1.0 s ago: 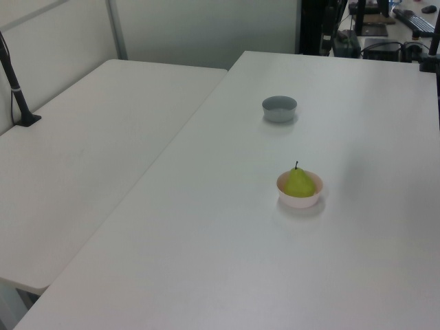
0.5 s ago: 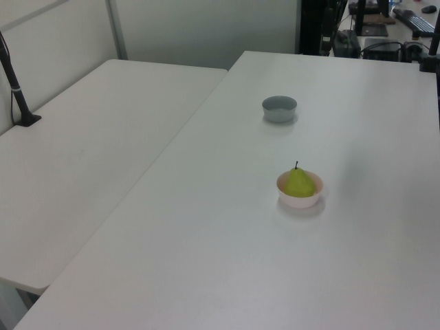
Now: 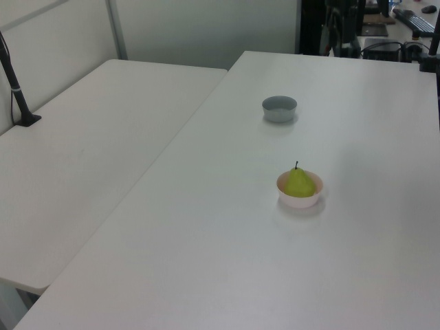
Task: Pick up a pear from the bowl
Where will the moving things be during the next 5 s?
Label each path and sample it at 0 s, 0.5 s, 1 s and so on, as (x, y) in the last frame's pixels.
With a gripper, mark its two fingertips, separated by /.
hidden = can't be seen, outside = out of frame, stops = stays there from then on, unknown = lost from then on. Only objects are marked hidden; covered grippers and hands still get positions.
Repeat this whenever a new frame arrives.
green pear: (300, 185) (300, 185) (300, 185) (300, 185) (300, 185) (299, 184) (300, 159) (309, 112) (319, 73) (319, 66) (322, 85)
gripper: (332, 47)/(342, 57) (327, 83)/(335, 96) (311, 134)/(315, 151) (301, 158)/(303, 176) (302, 175)/(304, 187) (302, 176)/(304, 186) (303, 154)/(304, 164) (313, 101)/(312, 110) (324, 65)/(327, 72) (323, 58)/(324, 65) (327, 79)/(326, 86)

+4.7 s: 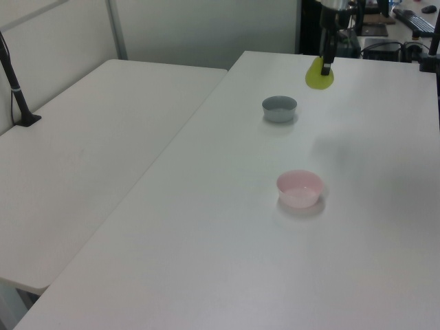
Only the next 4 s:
green pear: (320, 74) (323, 94) (324, 109) stops
gripper: (325, 68)/(324, 75) (328, 88)/(326, 95) (328, 106)/(327, 114) (330, 104)/(328, 115) (331, 83)/(327, 96) (341, 47)/(333, 58) (350, 31)/(338, 41) (338, 36)/(333, 47) (338, 37)/(333, 48)

